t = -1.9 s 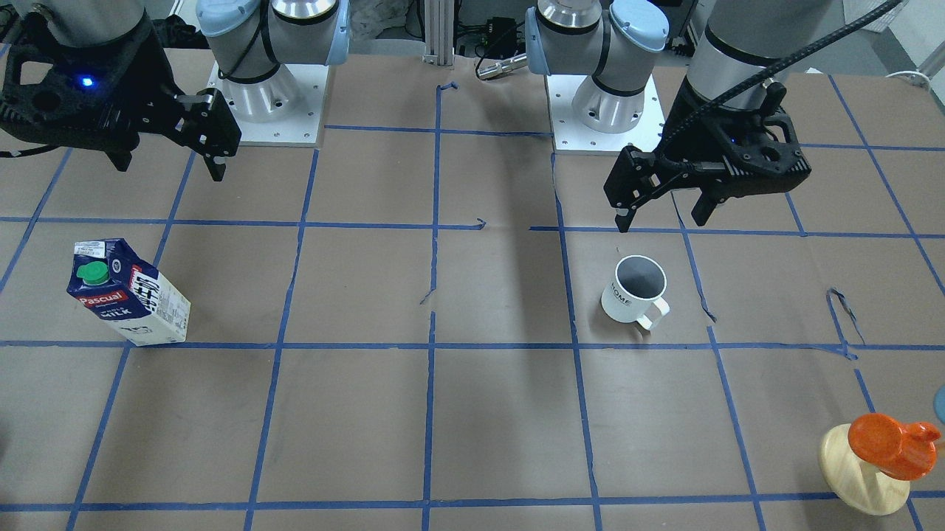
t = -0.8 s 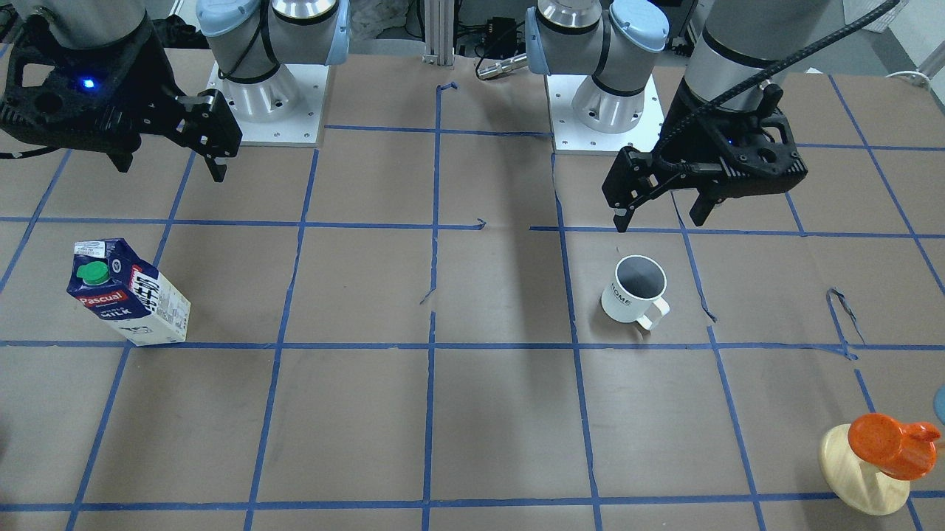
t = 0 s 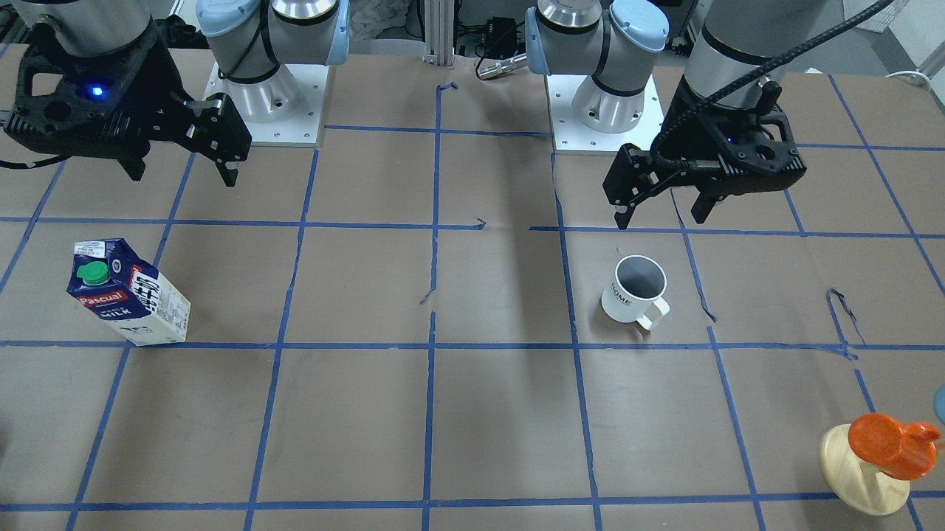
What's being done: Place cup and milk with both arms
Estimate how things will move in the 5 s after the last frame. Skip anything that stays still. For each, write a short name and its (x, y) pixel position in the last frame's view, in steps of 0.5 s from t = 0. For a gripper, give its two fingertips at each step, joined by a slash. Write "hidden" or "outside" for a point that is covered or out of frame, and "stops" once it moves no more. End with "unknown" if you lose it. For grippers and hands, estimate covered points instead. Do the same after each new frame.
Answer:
white mug: (636, 292) (636, 292) (636, 292) (636, 292) (636, 292) (636, 292) (635, 293) (607, 296) (528, 303) (481, 309) (450, 315)
robot's left gripper: (692, 218)/(622, 224) (687, 214)/(617, 219) (695, 210)/(625, 212) (728, 238)/(666, 240) (702, 264)/(650, 266) (688, 273)/(642, 275) (670, 281)/(649, 282) (657, 287)/(655, 287) (566, 291)/(564, 291) (480, 304)/(478, 304) (450, 309)/(447, 310)

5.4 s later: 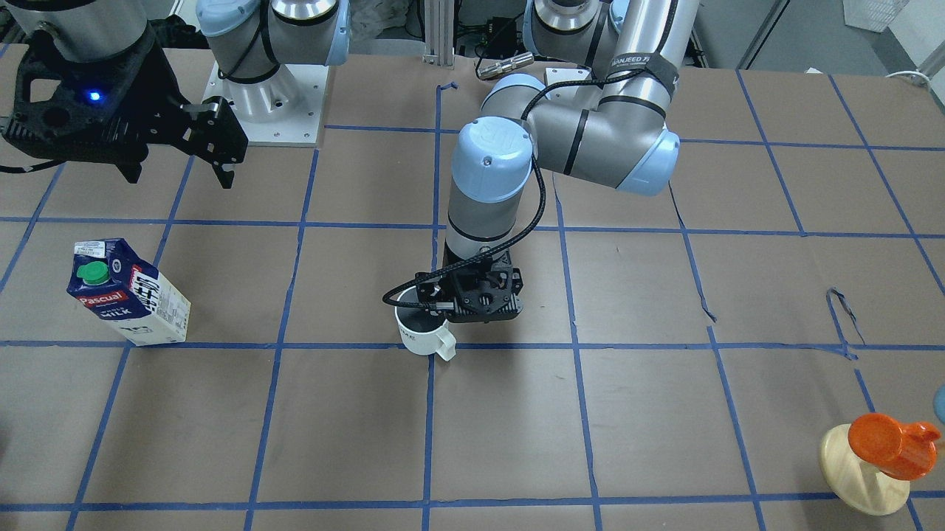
blue and white milk carton: (130, 294) (130, 294) (130, 294) (130, 294) (125, 295) (120, 296) (128, 295) (137, 294) (144, 294) (147, 293) (167, 291)
robot's left gripper: (479, 318)/(445, 320) (594, 308)/(535, 309) (707, 250)/(637, 250) (672, 223)/(602, 222) (675, 210)/(603, 208) stops
robot's right gripper: (225, 183)/(140, 179) (150, 227)/(69, 228) (133, 275)/(62, 283) (139, 274)/(73, 281) (134, 273)/(92, 278) (121, 274)/(83, 277) (145, 280)/(108, 282) (140, 277)/(117, 278) (132, 274)/(122, 275) (127, 272)/(125, 272) (122, 264)/(120, 264)

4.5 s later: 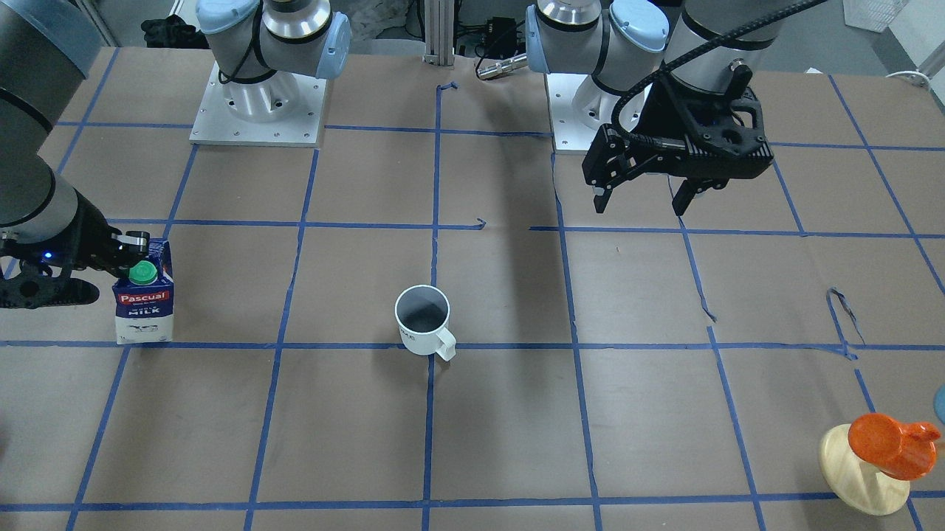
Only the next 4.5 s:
blue and white milk carton: (145, 294) (165, 291) (186, 289) (229, 290) (294, 294) (345, 296) (359, 296) (359, 299) (349, 304) (340, 308)
robot's right gripper: (127, 272)/(125, 272) (122, 265)/(121, 265) (137, 263)/(136, 263) (220, 271)/(218, 271) (300, 271)/(298, 271) (336, 271)/(335, 271) (347, 270)/(346, 270) (354, 273)/(352, 273) (367, 275)/(335, 275) (344, 272)/(295, 271)

